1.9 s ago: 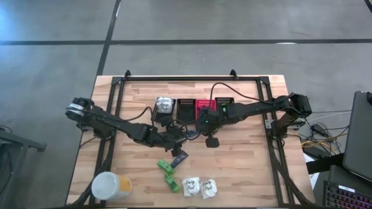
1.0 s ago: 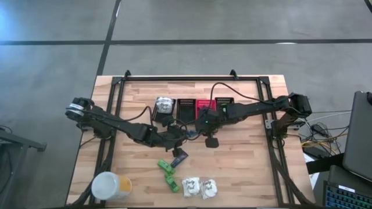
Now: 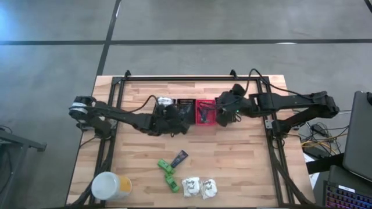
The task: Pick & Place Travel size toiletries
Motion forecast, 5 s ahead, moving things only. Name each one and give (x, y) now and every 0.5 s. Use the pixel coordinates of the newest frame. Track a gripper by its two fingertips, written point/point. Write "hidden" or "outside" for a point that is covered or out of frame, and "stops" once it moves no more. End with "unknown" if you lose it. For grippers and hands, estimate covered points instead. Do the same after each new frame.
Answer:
robot's left gripper: (180, 111)/(184, 114) (188, 110)/(192, 113) (187, 108)/(191, 111) (187, 107)/(192, 109) (188, 109)/(195, 113) (184, 134)/(187, 142) (172, 157)/(179, 165) (172, 158)/(180, 165) (172, 159)/(179, 166) (173, 160)/(177, 165) (179, 146)/(183, 148)

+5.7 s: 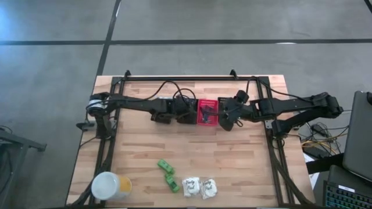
small green bottle: (166, 167) (166, 167) (166, 167) hidden hidden (166, 167) (171, 159) (183, 137) (193, 125) (199, 122) (199, 122)
robot's left gripper: (185, 111)/(189, 112) (182, 108)/(191, 110) (183, 143)/(189, 151) (167, 164)/(167, 176) (165, 157)/(163, 168) (166, 159)/(163, 170) (164, 158)/(164, 163) (180, 130)/(182, 135) (188, 118)/(190, 123) (196, 117)/(197, 122) (196, 117)/(198, 121)
robot's right gripper: (220, 112)/(225, 103) (220, 111)/(225, 103) (220, 113)/(224, 104) (219, 116)/(223, 106) (219, 115)/(223, 107) (219, 115)/(223, 107) (218, 116)/(223, 107) (207, 121)/(211, 114) (203, 126)/(208, 121) (200, 126)/(205, 121) (202, 125)/(204, 122)

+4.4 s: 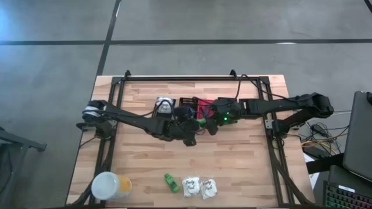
small green bottle: (199, 122) (199, 122) (200, 122) (228, 105) (227, 109) (226, 112) (226, 115) hidden hidden hidden hidden
robot's left gripper: (195, 117)/(197, 122) (196, 117)/(197, 121) (196, 117)/(199, 124) (182, 119)/(187, 128) (174, 133)/(178, 142) (171, 141)/(175, 150) (165, 146)/(168, 155) (172, 171)/(170, 181) (173, 174)/(168, 183) stops
robot's right gripper: (201, 126)/(206, 121) (201, 125)/(204, 122) (203, 125)/(204, 123) (227, 109)/(229, 107) (230, 115)/(232, 113) (225, 114)/(227, 109) (227, 102)/(233, 94) (224, 112)/(230, 103) (224, 114)/(229, 107) stops

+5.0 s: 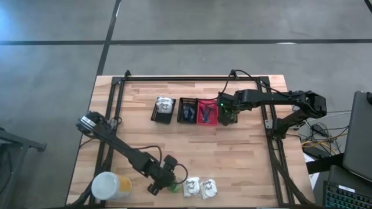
small green bottle: (172, 183) (173, 182) (174, 165) (183, 140) (191, 129) (195, 126) (195, 126) (198, 122) (203, 116) (216, 106) (227, 106)
robot's left gripper: (175, 176)/(169, 185) (174, 178)/(170, 185) (169, 162)/(169, 168) (178, 135)/(180, 140) (186, 123)/(188, 129) (190, 123)/(192, 128) (191, 123)/(193, 129) (191, 122)/(193, 128) (190, 121)/(194, 129) (181, 119)/(186, 127) (180, 121)/(185, 129)
robot's right gripper: (223, 114)/(229, 106) (223, 114)/(229, 107) (217, 121)/(221, 115) (205, 125)/(208, 120) (203, 131)/(207, 125) (200, 130)/(204, 125) (197, 127)/(201, 123) (197, 127)/(200, 123) (199, 125)/(200, 123) (222, 107)/(225, 105) (228, 106)/(232, 104)

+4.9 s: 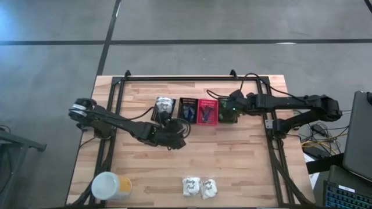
white labelled packet: (191, 186) (191, 186) (191, 186) (191, 186) (191, 186) (187, 181) (182, 168) (170, 123) (166, 106) (166, 107) (168, 108)
robot's left gripper: (180, 119)/(185, 127) (182, 132)/(186, 141) (185, 158)/(185, 167) (183, 169)/(186, 177) (187, 172)/(189, 180) (185, 179)/(186, 183) (176, 161)/(176, 161) (154, 101)/(154, 101) (157, 100)/(157, 100) (162, 102)/(162, 102) (166, 105)/(166, 105)
robot's right gripper: (229, 106)/(233, 104) (226, 110)/(232, 107) (224, 122)/(230, 115) (224, 130)/(230, 121) (225, 129)/(229, 122) (224, 127)/(229, 120) (224, 126)/(228, 119) (222, 124)/(226, 118) (221, 122)/(227, 115) stops

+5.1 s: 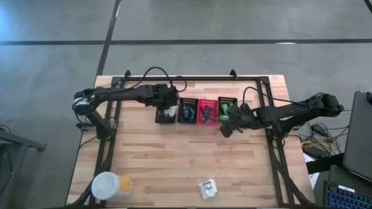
robot's left gripper: (167, 103)/(167, 103) (165, 103)/(165, 104) (161, 101)/(162, 107) (166, 101)/(172, 109) (180, 132)/(185, 139) (175, 140)/(180, 148) (168, 144)/(172, 152) (166, 147)/(169, 155) stops
robot's right gripper: (221, 121)/(227, 115) (221, 121)/(227, 115) (221, 123)/(227, 116) (221, 130)/(227, 121) (222, 143)/(227, 136) (223, 156)/(227, 152) (218, 170)/(224, 166) (209, 181)/(216, 176) (209, 181)/(213, 178) (207, 180)/(211, 177) (206, 183)/(210, 179)

